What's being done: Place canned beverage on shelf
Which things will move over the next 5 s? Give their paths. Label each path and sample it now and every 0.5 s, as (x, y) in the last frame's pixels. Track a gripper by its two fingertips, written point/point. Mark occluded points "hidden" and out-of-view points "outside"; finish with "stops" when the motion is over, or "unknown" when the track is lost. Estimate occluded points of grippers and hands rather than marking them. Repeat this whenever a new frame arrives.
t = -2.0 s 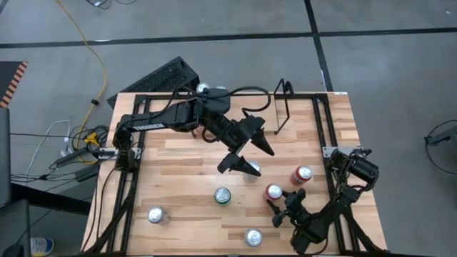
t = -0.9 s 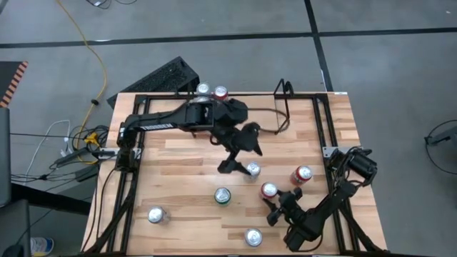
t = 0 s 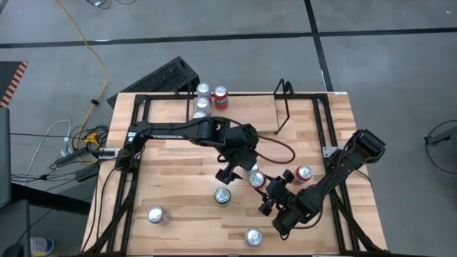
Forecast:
red soda can: (256, 181) (254, 178) (253, 175) hidden hidden hidden (249, 156) hidden hidden hidden (229, 119)
silver soda can: (250, 170) hidden hidden hidden hidden hidden (243, 158) stops
robot's left gripper: (254, 161)/(243, 178) (258, 164)/(247, 180) (258, 161)/(246, 177) (258, 162)/(246, 177) (258, 161)/(248, 174) (257, 159)/(249, 173) (255, 148)/(249, 162) (245, 125)/(241, 141) (233, 105)/(231, 119) (232, 110)/(230, 124) (229, 110)/(227, 122)
robot's right gripper: (257, 185)/(263, 176) (254, 182)/(260, 173) (252, 175)/(259, 166) (251, 173)/(258, 163) (252, 172)/(258, 163) (250, 173)/(259, 162) (252, 176)/(262, 164) (257, 176)/(269, 165) (259, 176)/(270, 167) stops

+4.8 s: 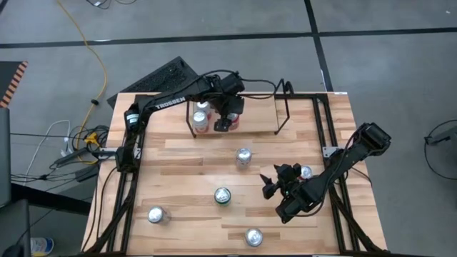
red soda can: (232, 120) (224, 116) (222, 112) (223, 112) (224, 112) (222, 112) stops
robot's left gripper: (234, 110)/(232, 123) (226, 107)/(225, 120) (223, 103)/(224, 115) (222, 100)/(226, 112) (223, 105)/(228, 115) (222, 103)/(226, 114) (221, 102)/(226, 115) (219, 98)/(224, 112) (218, 94)/(223, 108) (218, 92)/(222, 109) (229, 127)/(223, 145)

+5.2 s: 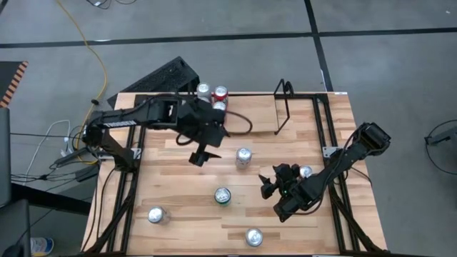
robot's left gripper: (230, 136)/(223, 155) (223, 145)/(218, 162) (229, 153)/(224, 171) (227, 157)/(223, 174) (221, 153)/(217, 169) (215, 144)/(211, 161) (204, 135)/(202, 153) (206, 128)/(209, 145) (221, 138)/(225, 151) (213, 131)/(219, 144) (208, 126)/(214, 140)
robot's right gripper: (260, 174)/(271, 166) (261, 172)/(272, 164) (262, 170)/(274, 162) (263, 166)/(275, 159) (263, 157)/(275, 150) (243, 153)/(251, 141) (225, 150)/(231, 139) (230, 146)/(236, 133) (235, 134)/(239, 120) (221, 123)/(225, 110) (213, 114)/(219, 102)

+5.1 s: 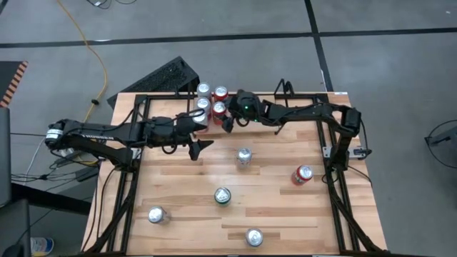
red soda can: (301, 175) (301, 175) (301, 175) (301, 175) (301, 175) (301, 175) (301, 175) (298, 174) (293, 174) (286, 170) (271, 155)
robot's left gripper: (208, 126)/(214, 140) (207, 126)/(214, 139) (207, 126)/(214, 139) (208, 128)/(215, 140) (214, 127)/(221, 140) (216, 127)/(223, 140) (218, 130)/(225, 142) stops
robot's right gripper: (215, 114)/(221, 102) (220, 110)/(227, 99) (222, 110)/(229, 99) (252, 128)/(255, 115) (288, 160)/(296, 148) (310, 176)/(321, 166) (306, 179)/(318, 169) (296, 179)/(307, 169) (288, 183)/(298, 172) (279, 176)/(287, 165) (267, 160)/(273, 148)

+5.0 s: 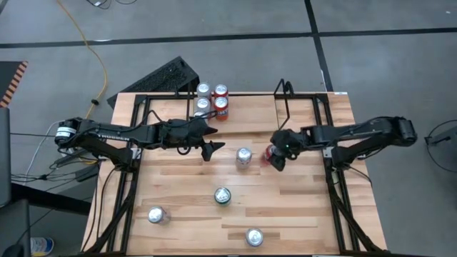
red soda can: (271, 155) (264, 161) (264, 161) (264, 161) (264, 161) (264, 161) (264, 161) (264, 161) (264, 161) (264, 161) (268, 154)
robot's left gripper: (219, 130)/(225, 142) (220, 130)/(226, 143) (223, 127)/(227, 140) (232, 122)/(235, 138) (265, 134)/(265, 151) (275, 147)/(274, 164) (271, 147)/(270, 164) (269, 150)/(269, 166) (267, 149)/(267, 164) (267, 150)/(268, 162) (274, 143)/(275, 156)
robot's right gripper: (267, 160)/(273, 148) (259, 165)/(264, 152) (256, 153)/(259, 138) (277, 144)/(279, 129) (286, 143)/(288, 127) (288, 146)/(290, 130) stops

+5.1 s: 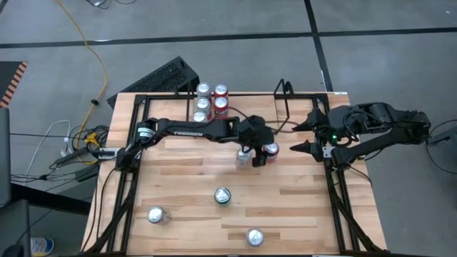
red soda can: (269, 152) (257, 138) (239, 132) (230, 133) (226, 136) (225, 132) (224, 130) (223, 127) stops
robot's left gripper: (273, 140)/(274, 152) (257, 117)/(257, 131) (239, 116)/(238, 129) (234, 125)/(233, 139) (227, 122)/(228, 135) (227, 121)/(228, 133) (223, 113)/(224, 125) (226, 117)/(226, 129) (225, 117)/(224, 128) (225, 116)/(224, 127) (224, 112)/(224, 124)
robot's right gripper: (290, 147)/(292, 131) (290, 147)/(292, 130) (289, 144)/(292, 127) (288, 137)/(293, 122) (282, 130)/(289, 115) (275, 132)/(283, 117) stops

